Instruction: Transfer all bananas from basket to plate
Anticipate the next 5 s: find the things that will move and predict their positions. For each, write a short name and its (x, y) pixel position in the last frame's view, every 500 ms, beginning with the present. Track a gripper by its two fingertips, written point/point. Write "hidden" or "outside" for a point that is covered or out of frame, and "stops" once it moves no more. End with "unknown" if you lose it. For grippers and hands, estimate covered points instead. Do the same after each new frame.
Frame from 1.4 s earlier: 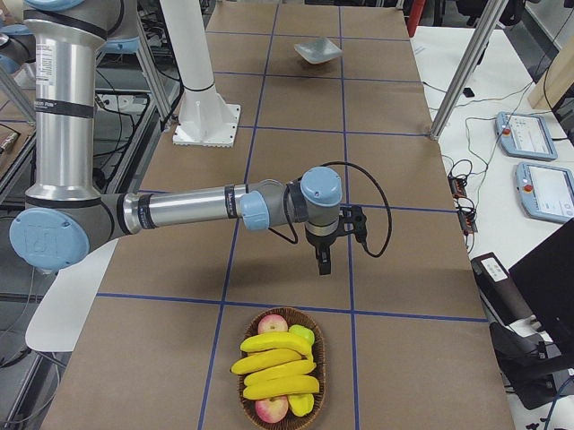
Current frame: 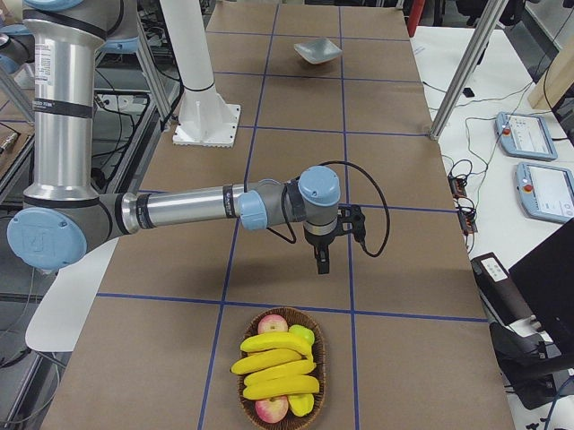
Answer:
yellow banana: (276, 342) (276, 342) (276, 342) (276, 342) (276, 342) (278, 340) (281, 335) (285, 329) (302, 302) (326, 245) (344, 177)
robot's left gripper: outside outside/(320, 1) outside/(320, 1) outside/(320, 1) outside/(320, 1) outside/(321, 1) outside/(321, 0) outside outside (329, 3)/(328, 8) (333, 23)/(330, 26)
robot's right gripper: (318, 240)/(322, 269) (307, 256)/(309, 285) (289, 277)/(289, 307) (280, 303)/(277, 333) (278, 321)/(275, 351) (280, 325)/(278, 353) (279, 332)/(278, 352) (284, 327)/(284, 340) (296, 300)/(296, 312) (332, 244)/(332, 256) (343, 164)/(342, 173)

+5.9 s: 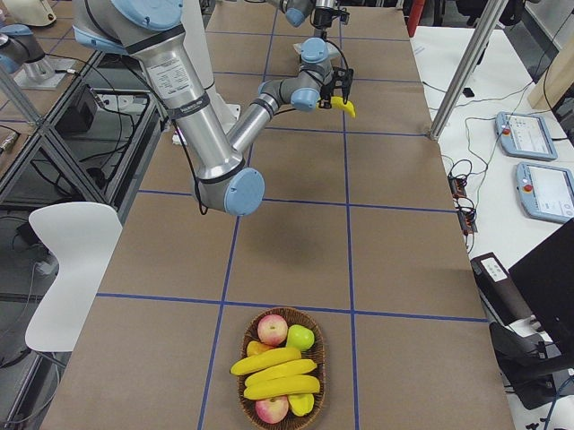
yellow banana: (336, 104) (330, 90) (324, 77) (321, 74) (321, 74) (320, 73) (319, 66) (321, 54) (322, 41) (323, 39) (323, 44)
robot's left gripper: (318, 59)/(314, 57) (312, 67)/(304, 63) (310, 75)/(301, 69) (309, 75)/(300, 69) (308, 76)/(301, 71) (305, 75)/(302, 73) (308, 71)/(304, 68) (313, 53)/(312, 52) (314, 40)/(313, 41) (319, 38)/(317, 40) (320, 38)/(318, 40)
robot's right gripper: (331, 98)/(329, 106) (324, 79)/(322, 88) (318, 69)/(315, 78) (315, 66)/(313, 75) (314, 64)/(311, 73) (315, 60)/(311, 75) (319, 60)/(313, 83) (331, 87)/(323, 110) (338, 107)/(329, 129) (340, 118)/(332, 140) (341, 120)/(333, 143)

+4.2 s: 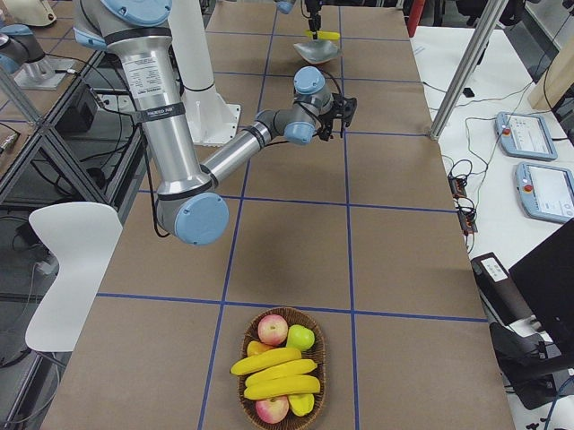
yellow banana: (323, 36) (323, 41) (323, 46) (323, 51) stops
robot's right gripper: (339, 114)/(331, 137) (340, 120)/(332, 142) (341, 121)/(333, 143) (342, 122)/(334, 144) (345, 129)/(336, 152) (339, 170)/(333, 193) (324, 229)/(322, 257) (307, 303)/(309, 336) (292, 344)/(297, 380) (287, 357)/(292, 394) (281, 367)/(286, 403)

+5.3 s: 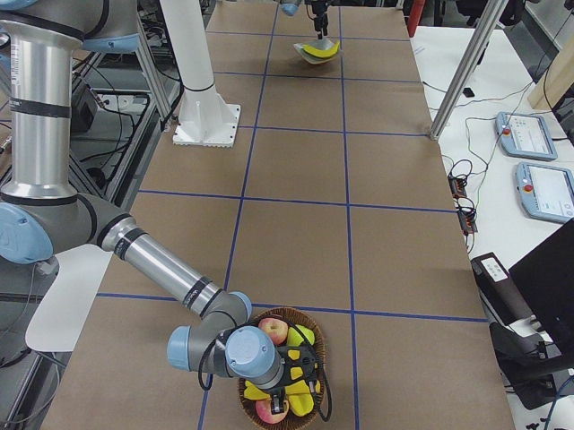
yellow banana: (282, 388) (292, 373) (316, 313) (346, 228) (360, 161) (353, 125) (344, 108) (339, 97) (336, 89) (333, 87) (333, 80)
robot's left gripper: (324, 36)/(319, 40) (326, 37)/(322, 40) (331, 39)/(328, 41) (336, 53)/(333, 52) (328, 77)/(324, 74) (325, 84)/(321, 78) (316, 92)/(312, 84) stops
robot's right gripper: (281, 373)/(284, 397) (288, 369)/(291, 385) (311, 321)/(313, 336) (351, 223)/(351, 235) (359, 148)/(358, 158) (348, 117)/(346, 126) (339, 100)/(337, 110) (334, 90)/(332, 99) (330, 83)/(329, 93) (328, 80)/(327, 90) (327, 79)/(326, 90)

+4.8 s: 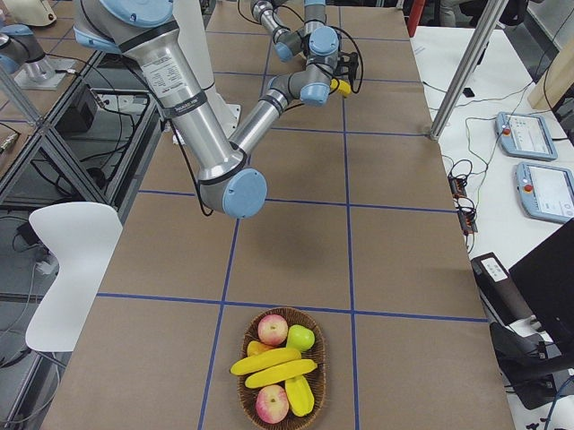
yellow banana: (332, 85) (334, 73) (336, 61) (335, 50) (326, 44) (321, 40) (321, 40) (321, 41) (320, 45) (320, 48) (319, 50)
robot's left gripper: (313, 91)/(311, 86) (313, 90)/(311, 86) (317, 81)/(317, 78) (325, 52)/(323, 50) (315, 46)/(311, 45) (304, 43)/(300, 43) (303, 45)/(299, 45) (307, 45)/(303, 45) (309, 46)/(304, 47) (311, 46)/(305, 47) (315, 44)/(305, 47)
robot's right gripper: (327, 79)/(327, 89) (327, 74)/(326, 92) (330, 80)/(328, 104) (336, 106)/(333, 130) (340, 128)/(338, 152) (341, 134)/(340, 158) stops

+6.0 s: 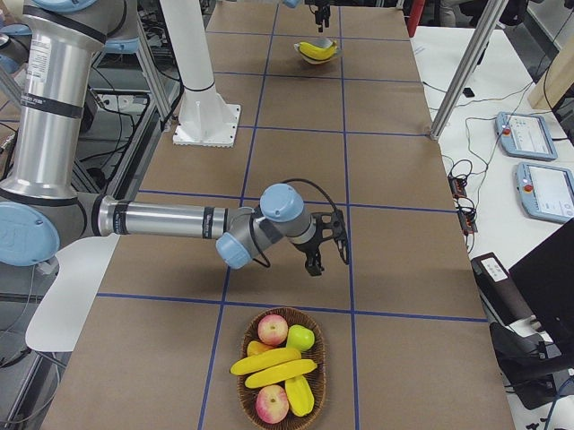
yellow banana: (265, 360) (265, 360) (265, 360) (265, 360) (265, 360) (265, 360) (265, 358) (269, 351) (288, 320) (307, 288) (317, 271)
robot's left gripper: (325, 28)/(319, 33) (324, 28)/(318, 32) (323, 28)/(318, 32) (323, 27)/(318, 31) (324, 27)/(319, 31) (324, 27)/(320, 31) (325, 27)/(320, 31) (325, 27)/(321, 31) (326, 27)/(321, 31) (332, 29)/(328, 33) (345, 39)/(344, 41)
robot's right gripper: (319, 238)/(321, 267) (289, 308)/(291, 342) (258, 334)/(260, 369) (246, 341)/(246, 376) (248, 339)/(249, 374) (253, 341)/(254, 374) (254, 342)/(256, 372) (258, 348)/(259, 363) (270, 325)/(273, 340) (286, 300)/(288, 315) (324, 230)/(326, 244)

